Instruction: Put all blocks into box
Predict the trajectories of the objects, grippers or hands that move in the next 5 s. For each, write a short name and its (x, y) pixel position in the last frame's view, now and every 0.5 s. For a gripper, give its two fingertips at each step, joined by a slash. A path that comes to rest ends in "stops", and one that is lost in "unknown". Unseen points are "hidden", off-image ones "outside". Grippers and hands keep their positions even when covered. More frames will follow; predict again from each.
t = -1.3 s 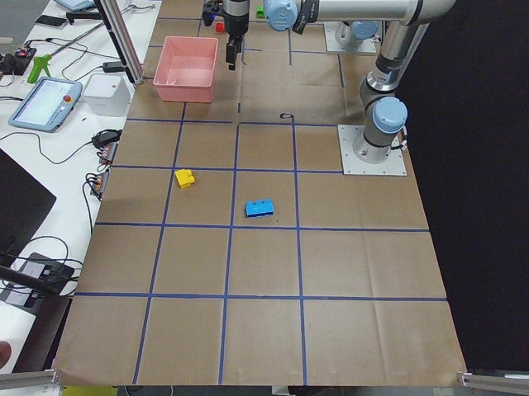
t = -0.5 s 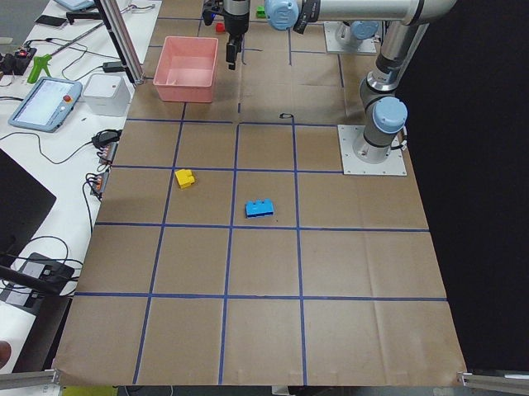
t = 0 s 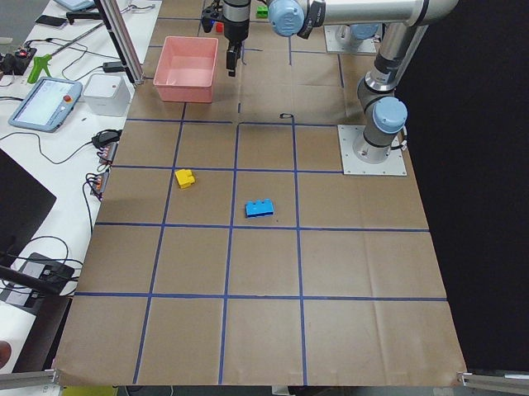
blue block: (260, 208) (260, 208) (260, 208) (260, 208) (260, 208) (260, 208) (260, 208) (260, 208) (260, 209) (258, 208) (241, 178)
green block: (262, 12) (262, 12) (262, 12) (262, 12) (262, 12) (262, 12) (262, 12) (262, 12) (262, 12) (261, 10) (234, 7)
robot's left gripper: (232, 77)/(237, 60) (232, 129)/(236, 108) (250, 173)/(248, 149) (255, 186)/(252, 163) (254, 215)/(249, 193) (249, 218)/(245, 197) (252, 217)/(248, 195) (257, 219)/(253, 198) (257, 217)/(254, 203) (255, 215)/(252, 202) (240, 193)/(238, 178)
robot's right gripper: outside outside outside outside outside (262, 1)/outside (264, 13)/(263, 4) (264, 14)/(263, 5) (264, 16)/(263, 7) (264, 14)/(263, 8) outside

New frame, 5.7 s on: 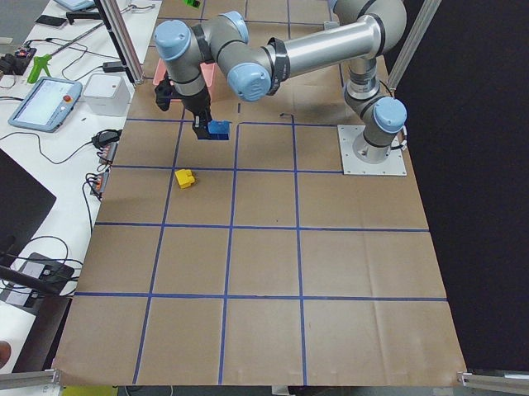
blue block: (215, 130) (205, 106) (199, 85) (195, 71) (194, 75) (194, 80) (196, 84) hidden hidden hidden (196, 84)
green block: (192, 2) (180, 30) (183, 60) (184, 80) stops
robot's left gripper: (208, 137)/(209, 122) (196, 110)/(198, 97) (191, 92)/(193, 80) (190, 68)/(190, 57) (187, 64)/(186, 54) (186, 67)/(185, 54) (173, 68)/(171, 51) (167, 98)/(168, 79) (164, 133)/(174, 113) (160, 145)/(184, 133) (171, 163)/(194, 153)
robot's right gripper: (194, 8)/(189, 3) (179, 40)/(173, 36) (187, 48)/(179, 42) (197, 28)/(192, 20) (208, 1)/outside (216, 9)/outside (218, 23)/(218, 14) (224, 31)/(225, 22) (225, 32)/(225, 24) (221, 32)/(222, 26) (221, 31)/(222, 27)

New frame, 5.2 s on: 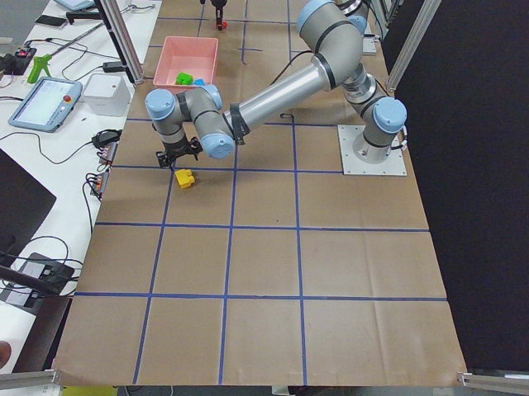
yellow block: (184, 178) (184, 178) (185, 178) (185, 178) (180, 175) (175, 161) (173, 126) (173, 90) (177, 61) (179, 64) hidden
red block: (222, 25) (220, 12) (213, 21) (204, 41) (198, 60) (197, 73) hidden hidden (206, 68) stops
robot's left gripper: (174, 169)/(196, 160) (178, 180)/(199, 171) (176, 182)/(196, 173) (176, 181)/(196, 174) (178, 181)/(192, 176) (166, 169)/(181, 163) (165, 145)/(175, 133) (173, 95)/(175, 82) (178, 63)/(176, 52) (180, 67)/(177, 57) (181, 71)/(178, 57)
robot's right gripper: (221, 29)/(222, 26) (220, 16)/(221, 11) (217, 25)/(218, 21) (202, 47)/(204, 43) (194, 62)/(196, 57) (188, 62)/(192, 51) (194, 45)/(196, 33) (228, 11)/(228, 0) (260, 0)/outside (263, 0)/outside outside

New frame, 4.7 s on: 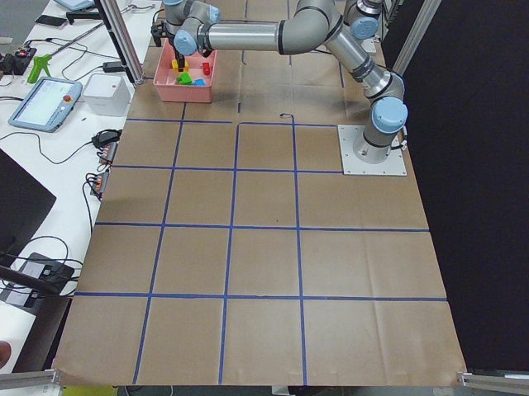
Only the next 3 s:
robot's left gripper: (181, 71)/(178, 61) (181, 66)/(180, 52) (195, 64)/(197, 49) (226, 64)/(230, 47) (236, 62)/(240, 46) stops

